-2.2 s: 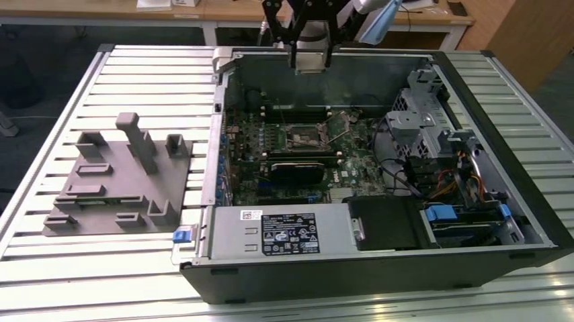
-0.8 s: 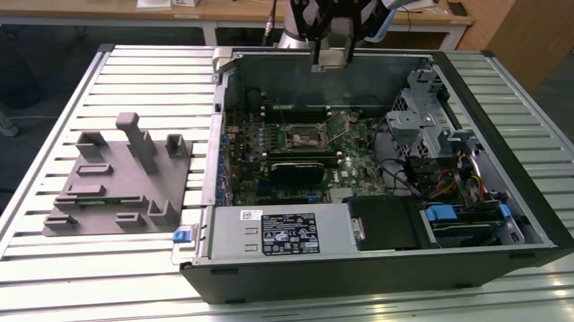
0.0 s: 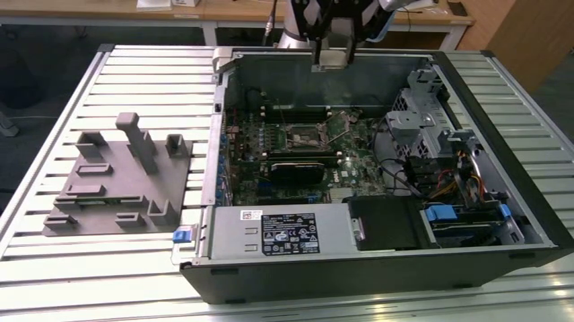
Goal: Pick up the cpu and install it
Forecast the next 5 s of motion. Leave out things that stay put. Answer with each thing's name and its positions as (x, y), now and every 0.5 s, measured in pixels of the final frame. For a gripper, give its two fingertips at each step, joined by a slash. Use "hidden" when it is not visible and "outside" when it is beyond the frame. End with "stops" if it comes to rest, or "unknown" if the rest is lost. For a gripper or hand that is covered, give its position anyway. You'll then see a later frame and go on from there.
gripper: (345, 66)/(317, 65) (345, 67)/(318, 66) (346, 69)/(318, 66) (346, 70)/(318, 66) (346, 71)/(319, 66) (346, 72)/(319, 66) (346, 74)/(320, 66) (346, 75)/(321, 67) (346, 77)/(322, 67) stops

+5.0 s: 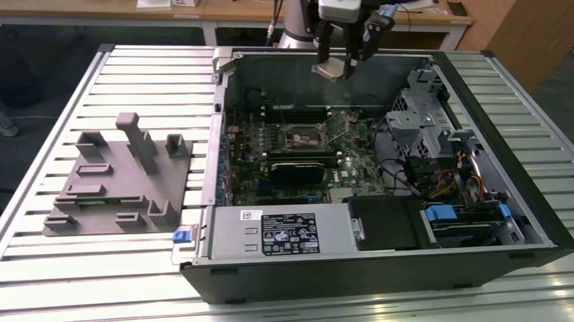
silver CPU chip: (332, 68) (332, 69) (332, 71) (332, 72) (332, 73) (332, 74) (331, 74) (331, 75) (331, 76) (330, 78) (326, 81)
gripper: (345, 81)/(323, 69) (344, 83)/(324, 70) (343, 85)/(325, 71) (342, 86)/(326, 71) (342, 87)/(327, 72) (341, 88)/(328, 72) (340, 88)/(328, 73) (339, 90)/(329, 74) (337, 91)/(330, 75) (336, 94)/(329, 77) (331, 96)/(326, 80)

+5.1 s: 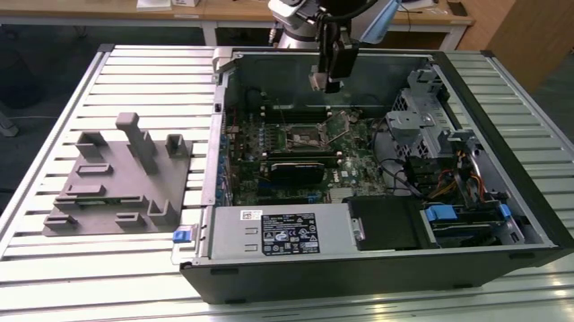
silver CPU chip: (326, 81) (321, 83) (319, 86) (319, 88) (318, 89) (316, 91) (316, 93) (315, 95) stops
gripper: (329, 96)/(323, 80) (324, 98)/(318, 81) (323, 101)/(318, 84) (322, 102)/(317, 86) (321, 103)/(316, 87) (319, 105)/(315, 89) (318, 108)/(314, 92) (318, 110)/(313, 94) stops

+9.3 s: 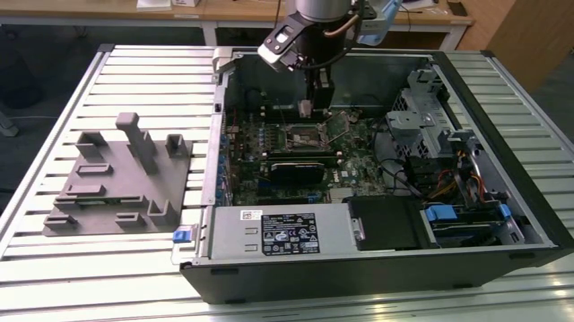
silver CPU chip: (313, 108) (313, 110) (312, 111) (312, 113) (312, 114) (312, 115) (311, 117) stops
gripper: (315, 122)/(312, 106) (315, 123)/(312, 107) (315, 124)/(311, 108) (314, 126)/(311, 110) (314, 127)/(310, 112) (313, 129)/(310, 114) stops

